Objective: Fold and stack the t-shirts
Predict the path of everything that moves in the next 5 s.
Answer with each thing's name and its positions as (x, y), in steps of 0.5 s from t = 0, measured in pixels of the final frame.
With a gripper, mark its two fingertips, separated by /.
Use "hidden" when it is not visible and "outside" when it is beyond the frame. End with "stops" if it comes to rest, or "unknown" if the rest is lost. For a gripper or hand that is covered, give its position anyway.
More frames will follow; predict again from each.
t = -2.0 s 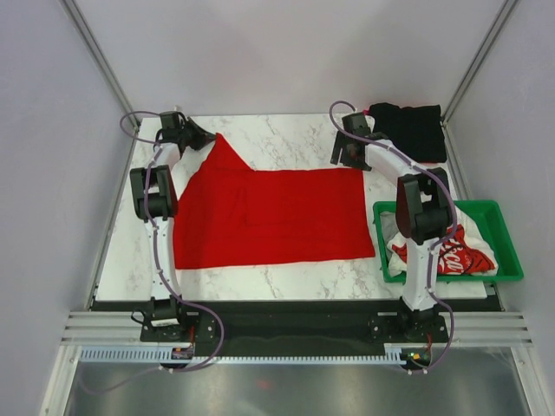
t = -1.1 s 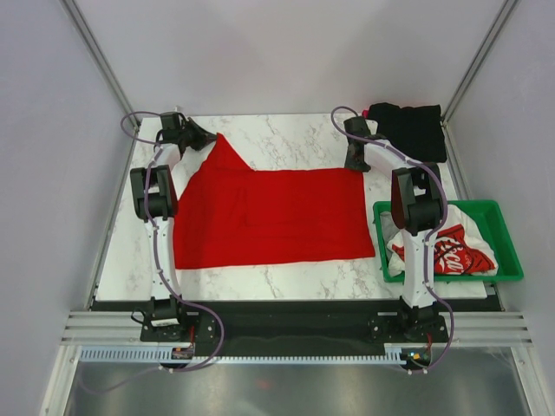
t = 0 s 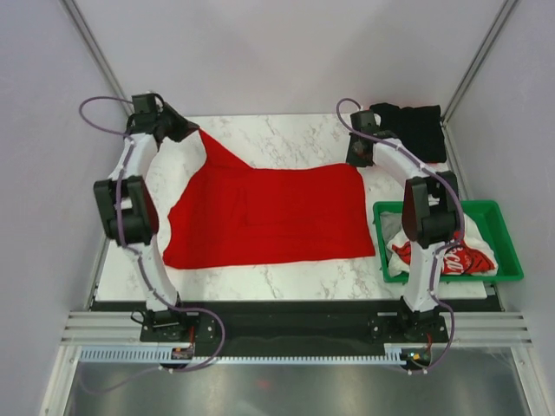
red t-shirt: (268, 212) (268, 220) (268, 230) (268, 231) (268, 230) (268, 221) (274, 217) (276, 216) (276, 216) (275, 203) (275, 197)
robot's left gripper: (198, 126)/(198, 126) (182, 167)/(182, 167) (181, 203)/(181, 203) (179, 248)/(195, 226) (193, 245)/(206, 226) (211, 219)/(223, 204) (269, 152)/(285, 141) (209, 116)/(233, 103) (221, 237)/(242, 227) (241, 252)/(260, 242) (239, 248)/(256, 240)
robot's right gripper: (353, 164)/(353, 164) (359, 185)/(359, 185) (367, 198)/(367, 198) (358, 215)/(385, 220) (326, 210)/(352, 211) (321, 226)/(346, 227) (250, 296)/(277, 290) (266, 216)/(294, 217) (275, 180)/(300, 182) (270, 169)/(292, 170) (273, 162)/(294, 164)

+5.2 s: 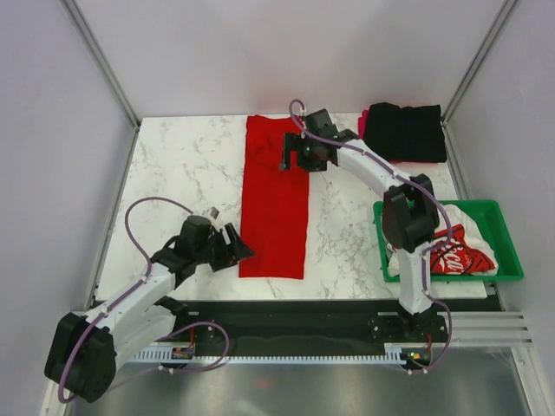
red t-shirt: (276, 197) (276, 197) (276, 197) (276, 197) (276, 197) (276, 197) (276, 197) (277, 199) (277, 191) (277, 176) (277, 172)
robot's left gripper: (236, 261)/(253, 253) (237, 273)/(251, 265) (247, 269)/(247, 269) (248, 267)/(248, 267) (248, 267)/(248, 267) (248, 267)/(248, 267) (248, 267)/(248, 267) (245, 269)/(245, 269) (245, 257)/(245, 257) (255, 188)/(255, 188) (252, 172)/(252, 172)
robot's right gripper: (280, 170)/(303, 171) (295, 267)/(319, 265) (288, 272)/(311, 270) (294, 269)/(302, 269) (303, 271)/(308, 271) (301, 274)/(320, 273) (294, 273)/(306, 273) (310, 279)/(310, 279) (306, 261)/(306, 261) (309, 189)/(309, 189) (310, 177)/(310, 177)

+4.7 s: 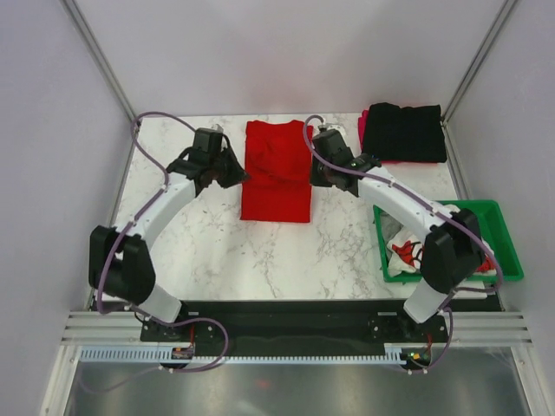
red t-shirt: (277, 172) (277, 172) (277, 172) (277, 172) (277, 172) (277, 172) (277, 172) (277, 172) (277, 175) (277, 197) (280, 213)
robot's left gripper: (249, 177)/(249, 177) (253, 171)/(253, 171) (247, 152)/(260, 143) (235, 196)/(248, 187) (236, 220)/(247, 213) (240, 223)/(247, 218) (242, 221)/(246, 219) (244, 217)/(244, 217) (244, 216)/(244, 216) (254, 235)/(254, 235) (241, 244)/(241, 244)
robot's right gripper: (312, 179)/(312, 179) (308, 175)/(308, 175) (298, 151)/(322, 155) (304, 199)/(325, 205) (299, 215)/(315, 221) (301, 217)/(308, 220) (304, 220)/(306, 220) (305, 220)/(305, 220) (305, 221)/(305, 221) (315, 234)/(315, 234) (321, 240)/(321, 240)

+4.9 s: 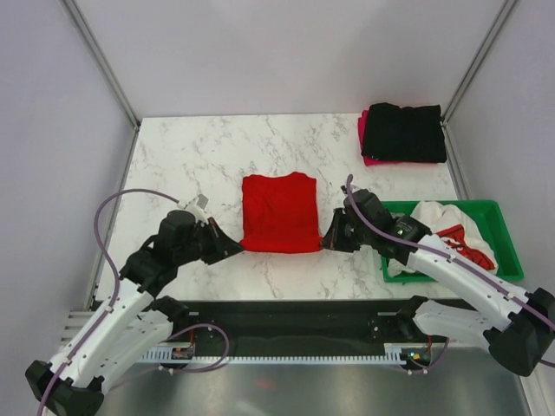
red t-shirt: (280, 214) (282, 209) (282, 206) (282, 203) (282, 196) (281, 192) stops
robot's left gripper: (242, 247)/(242, 247) (242, 211)/(242, 211) (241, 190)/(241, 190) (243, 178)/(243, 178) (243, 176)/(243, 176) (235, 152)/(246, 144) (254, 175)/(265, 169) (262, 215)/(271, 211) (253, 198)/(265, 195) (220, 177)/(237, 175) (197, 231)/(215, 230)
robot's right gripper: (320, 245)/(320, 245) (321, 204)/(321, 204) (316, 183)/(316, 183) (313, 175)/(313, 175) (309, 175)/(309, 175) (306, 153)/(330, 158) (294, 190)/(298, 191) (303, 221)/(304, 221) (313, 235)/(314, 236) (315, 206)/(339, 207) (310, 186)/(332, 190)

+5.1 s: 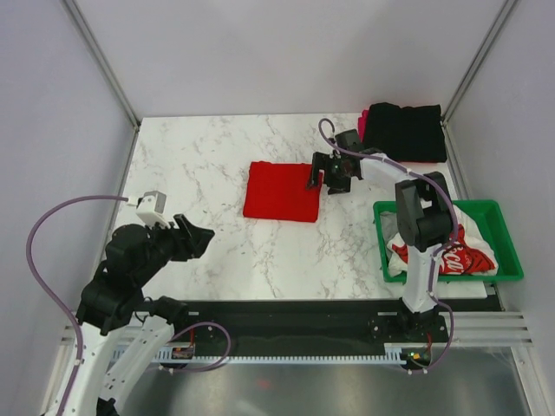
red t-shirt: (283, 192) (283, 192) (287, 191) (323, 179) (364, 144) (380, 128) (386, 125) (393, 126) (397, 130) stops
robot's right gripper: (307, 188)/(328, 192) (305, 176)/(320, 181) (308, 186)/(308, 186) (344, 157)/(344, 157) (373, 112)/(373, 112) (394, 93)/(394, 93) (399, 97)/(399, 97) (425, 103)/(425, 103) (417, 118)/(425, 118) (438, 96)/(466, 105) (384, 123)/(411, 135)

